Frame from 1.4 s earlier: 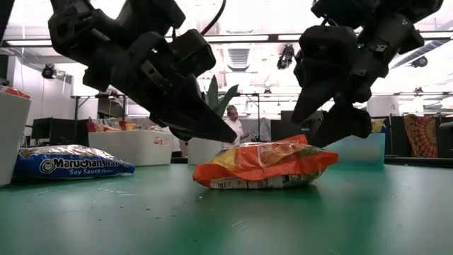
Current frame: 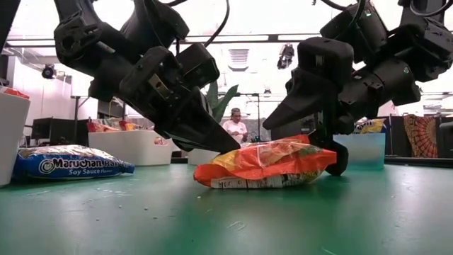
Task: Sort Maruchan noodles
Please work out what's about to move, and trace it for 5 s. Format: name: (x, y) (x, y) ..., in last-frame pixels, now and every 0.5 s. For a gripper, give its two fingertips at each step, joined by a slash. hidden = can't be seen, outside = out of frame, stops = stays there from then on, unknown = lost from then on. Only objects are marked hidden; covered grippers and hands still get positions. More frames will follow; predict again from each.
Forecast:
orange Maruchan chicken ramen packet: (265, 164) (262, 152) (259, 140) (255, 136) (251, 164) (251, 164) (253, 164) (259, 163) (257, 161) (253, 152) (245, 129)
robot's left gripper: (235, 146)/(235, 146) (240, 133)/(240, 133) (237, 65)/(237, 65) (230, 77)/(229, 63) (236, 120)/(236, 101) (216, 138)/(213, 128) (204, 143)/(203, 140) (222, 158)/(221, 155) (220, 161)/(219, 157) (214, 142)/(212, 138) (213, 44)/(211, 40)
robot's right gripper: (267, 131)/(275, 164) (267, 140)/(268, 151) (260, 128)/(260, 128) (260, 89)/(260, 89) (260, 93)/(260, 93) (281, 119)/(281, 119) (279, 131)/(290, 152) (256, 136)/(267, 166) (233, 146)/(240, 164) (235, 141)/(235, 142) (236, 100)/(235, 100)

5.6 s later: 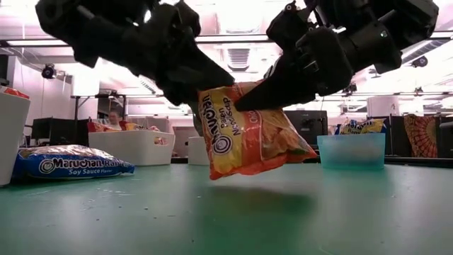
orange Maruchan chicken ramen packet: (251, 132) (251, 132) (246, 100) (247, 21) (146, 6) hidden (4, 27) (4, 51) (3, 49) (1, 44) hidden
robot's left gripper: (230, 93)/(231, 79) (235, 100)/(235, 95) (233, 72)/(233, 71) outside outside outside outside outside outside outside outside
robot's right gripper: (239, 105)/(239, 105) (239, 105)/(239, 105) (259, 49)/(255, 60) outside/(269, 9) (268, 7)/(266, 17) (266, 3)/(265, 14) (266, 3)/(265, 14) (267, 5)/(266, 18) (269, 9)/(267, 23) stops

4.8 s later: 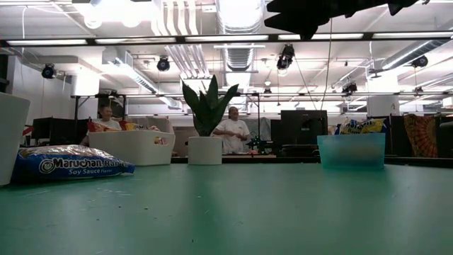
orange Maruchan chicken ramen packet: hidden hidden (4, 59) (5, 70) (6, 81) hidden hidden hidden hidden (8, 74) (12, 76)
blue Maruchan soy sauce ramen packet: (71, 163) (73, 163) (78, 162) (80, 162) (82, 162) (82, 162) (82, 162) (82, 162) (87, 162) (99, 162) (105, 161)
white plastic bin with handle slots: (7, 139) (10, 139) (13, 139) (15, 139) (16, 139) (16, 139) (16, 139) (16, 139) (19, 139) (27, 140) (32, 140)
robot's left gripper: outside outside outside outside outside (15, 29)/outside outside outside outside outside outside
robot's right gripper: (269, 10)/(267, 23) (272, 1)/(266, 19) (213, 17)/(210, 28) (128, 44)/(129, 45) (149, 36)/(149, 36) (186, 35)/(186, 35) (242, 25)/(242, 25) (271, 54)/(271, 54) (275, 47)/(275, 47) (267, 49)/(266, 50) (188, 55)/(188, 56)

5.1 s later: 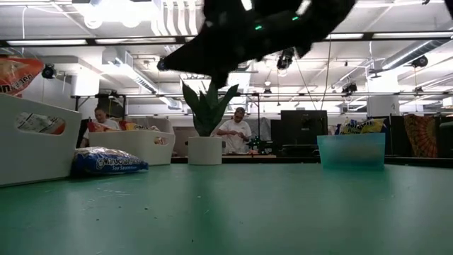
orange Maruchan chicken ramen packet: (13, 76) (18, 80) (20, 83) (28, 86) (33, 88) stops
blue Maruchan soy sauce ramen packet: (106, 161) (110, 161) (112, 161) (115, 161) (119, 161) (122, 161) (122, 161) (122, 161) (122, 161) (122, 161) (135, 159)
white plastic bin with handle slots: (33, 140) (36, 140) (38, 140) (41, 141) (43, 141) stops
robot's left gripper: outside outside outside outside outside outside outside outside (163, 40)/(162, 41) (168, 48)/(168, 49) (157, 53)/(158, 53)
robot's right gripper: (172, 64)/(172, 65) (136, 99)/(136, 99) (134, 86)/(134, 86) (92, 95)/(92, 95) (87, 118)/(88, 118) (88, 109)/(88, 109) (134, 77)/(135, 77) (196, 94)/(197, 94) (196, 103)/(196, 103) (158, 124)/(159, 124) (138, 148)/(138, 148)

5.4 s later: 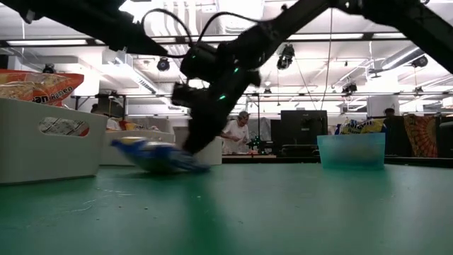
blue Maruchan soy sauce ramen packet: (160, 156) (244, 161) (244, 161) (241, 160) (238, 159) (237, 158) (233, 153) (269, 133) (316, 110) (345, 104) (348, 127)
robot's left gripper: (165, 52)/(165, 52) (192, 66)/(191, 65) (223, 120)/(221, 120) (214, 153)/(212, 154) (205, 166)/(203, 167) (210, 170)/(208, 171) (210, 165)/(208, 166) (205, 75)/(203, 75) outside outside outside
robot's right gripper: (186, 165)/(186, 165) (273, 121)/(273, 121) (315, 120)/(316, 121) (296, 126)/(309, 141) (261, 132)/(282, 157) (238, 135)/(254, 163) (243, 143)/(246, 147) (260, 105)/(261, 107) (326, 82)/(326, 83) (348, 93)/(348, 92) (349, 116)/(350, 116)

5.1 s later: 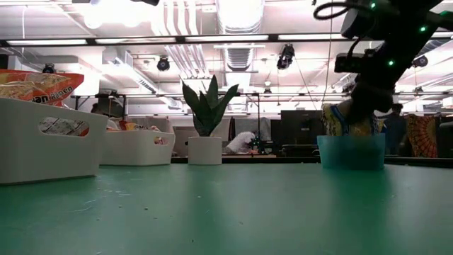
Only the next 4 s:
robot's left gripper: outside outside (174, 35)/(175, 34) (130, 104)/(132, 104) (78, 135)/(79, 136) (76, 147)/(77, 149) (104, 156)/(105, 157) (73, 134)/(73, 135) (77, 145)/(78, 147)
robot's right gripper: (349, 119)/(349, 119) (349, 119)/(351, 114) (328, 87)/(333, 85) (304, 71)/(306, 71) (297, 65)/(297, 65) stops

